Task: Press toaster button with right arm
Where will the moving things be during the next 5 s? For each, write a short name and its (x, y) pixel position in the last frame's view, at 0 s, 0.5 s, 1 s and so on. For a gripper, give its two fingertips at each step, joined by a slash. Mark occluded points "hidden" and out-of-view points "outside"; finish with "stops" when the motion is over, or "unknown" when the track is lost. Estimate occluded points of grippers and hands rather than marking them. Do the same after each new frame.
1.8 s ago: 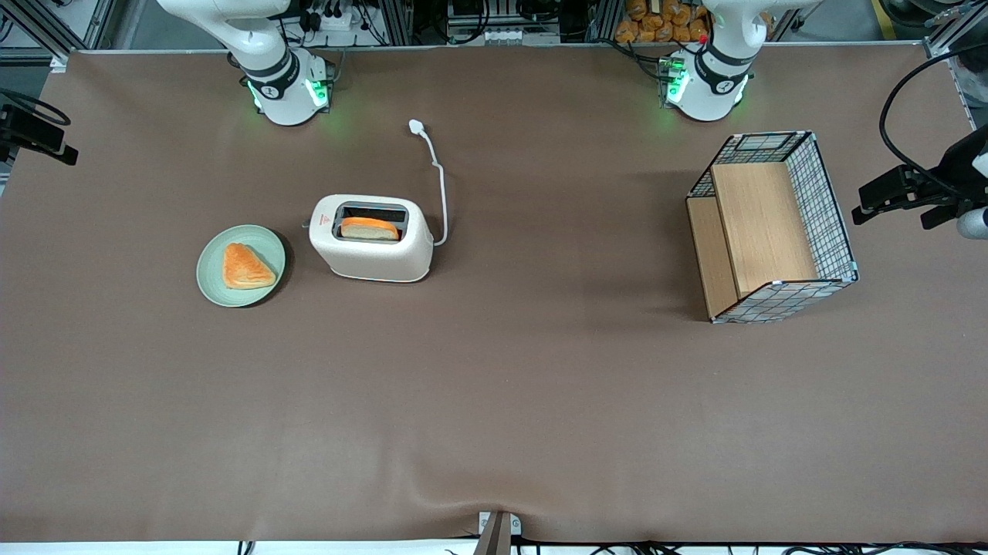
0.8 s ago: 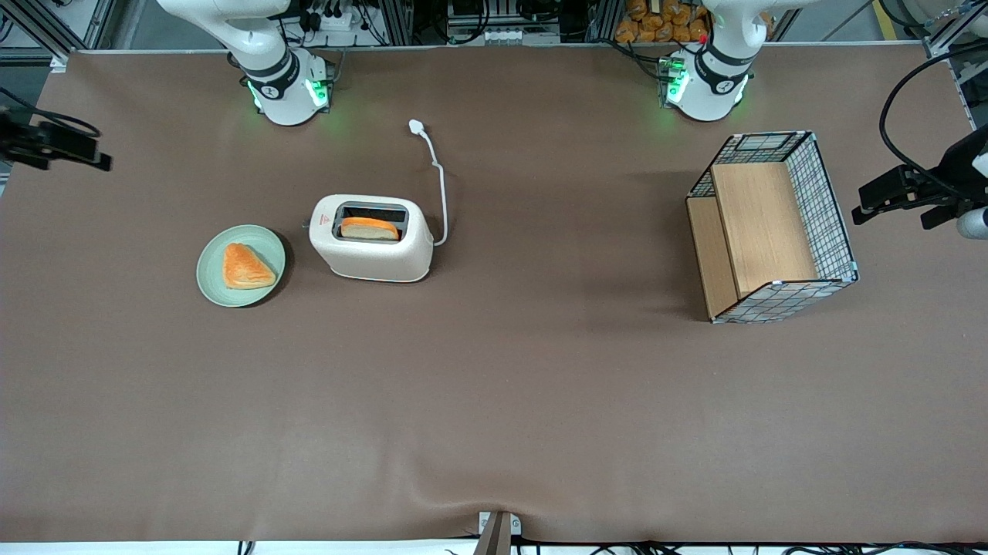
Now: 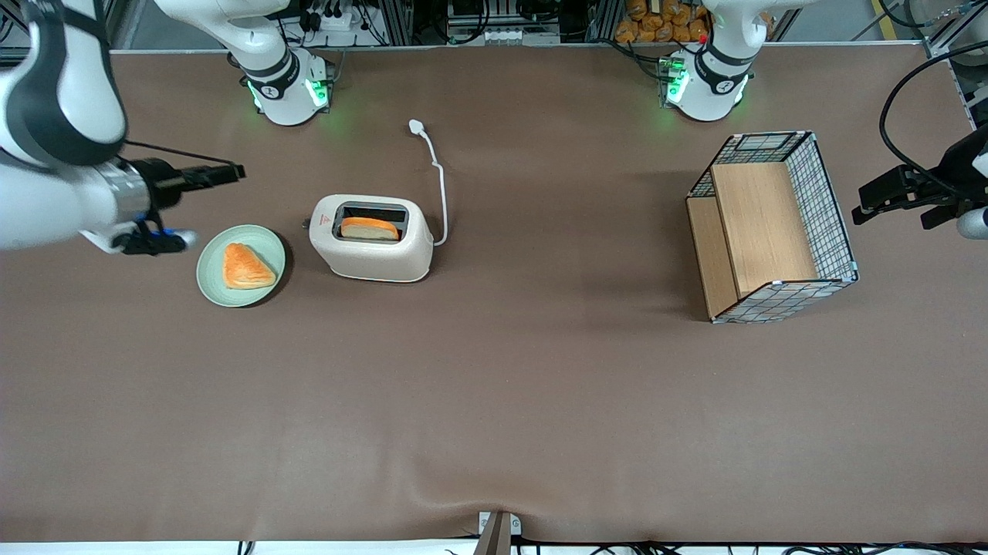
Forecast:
gripper: (205, 174)/(242, 170) (254, 199)/(260, 198) (282, 205)/(282, 205) (297, 210)/(297, 210) (292, 215)/(292, 215) (290, 220)/(291, 220) (297, 220)/(297, 220) (305, 221)/(305, 221) (307, 223)/(307, 223) (310, 227)/(311, 227) (313, 231)/(313, 231)

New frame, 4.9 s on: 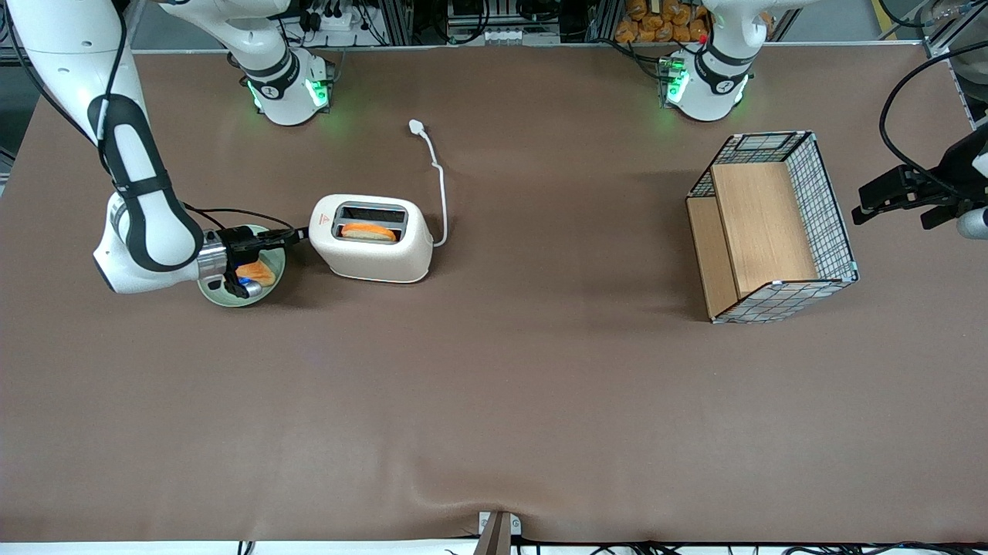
gripper: (313, 230)/(313, 230) (313, 232)/(313, 232) (313, 233)/(313, 233) (314, 234)/(314, 234) (278, 256)/(289, 255) (218, 283)/(249, 276) (132, 292)/(178, 280) (46, 247)/(107, 235) (62, 193)/(120, 193) (49, 190)/(109, 190) (30, 178)/(90, 179)

